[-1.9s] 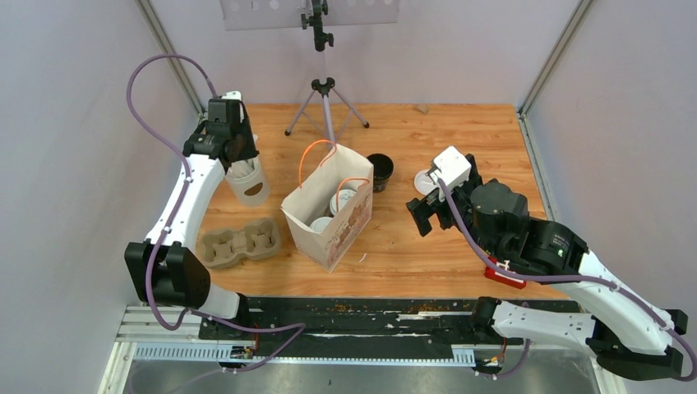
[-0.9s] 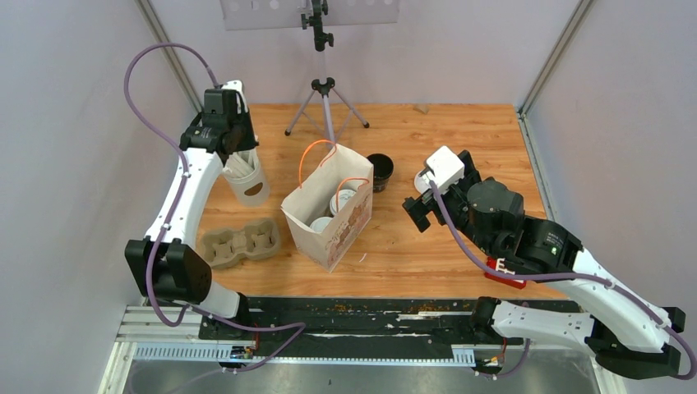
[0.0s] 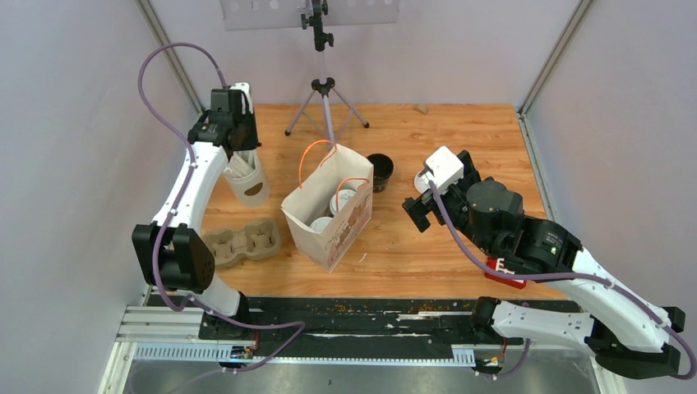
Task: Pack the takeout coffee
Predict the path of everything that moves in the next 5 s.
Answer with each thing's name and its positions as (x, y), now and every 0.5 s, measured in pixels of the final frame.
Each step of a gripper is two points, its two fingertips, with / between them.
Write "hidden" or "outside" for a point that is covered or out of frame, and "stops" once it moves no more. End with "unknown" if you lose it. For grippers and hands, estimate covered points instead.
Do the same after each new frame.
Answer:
white wrapped straw: (246, 172) (244, 158) (251, 129) (269, 118) (278, 141) (285, 147) (299, 165) (315, 176) (328, 185) stops
robot's left gripper: (252, 142)/(252, 142) (245, 136)/(245, 136) (235, 104)/(235, 104) (244, 96)/(244, 96) (257, 124)/(257, 124) (258, 122)/(258, 122) (281, 128)/(281, 128) (314, 144)/(314, 144) (277, 116)/(309, 118) (234, 130)/(265, 125) (252, 141)/(265, 140)
robot's right gripper: (407, 198)/(441, 169) (403, 196)/(436, 165) (392, 189)/(424, 157) (391, 181)/(424, 149) (392, 180)/(425, 147) (392, 180)/(425, 147) (392, 180)/(425, 147) (396, 182)/(429, 149) (397, 183)/(431, 150) (404, 186)/(438, 154) (410, 184)/(446, 153)

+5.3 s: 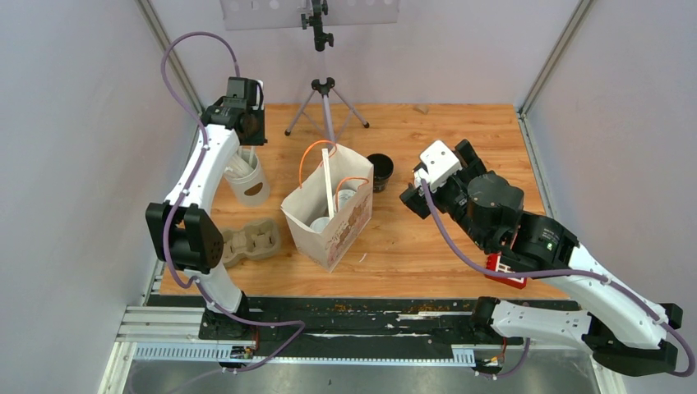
white wrapped straw: (251, 164) (255, 151) (259, 138) (275, 123) (299, 114) (312, 135) (324, 157) (324, 212) stops
robot's left gripper: (253, 142)/(258, 142) (252, 135)/(252, 135) (252, 121)/(252, 121) (243, 102)/(243, 102) (259, 109)/(259, 109) (278, 125)/(278, 125) (291, 143)/(291, 143) (305, 155)/(316, 158) (286, 125)/(310, 132) (254, 124)/(283, 131) (256, 165)/(285, 171)
robot's right gripper: (411, 183)/(447, 152) (409, 183)/(444, 152) (407, 184)/(442, 153) (396, 187)/(428, 155) (391, 186)/(421, 152) (392, 183)/(424, 150) (399, 181)/(433, 148) (400, 181)/(436, 149) (398, 183)/(434, 153) (389, 177)/(427, 149) (394, 177)/(435, 169)

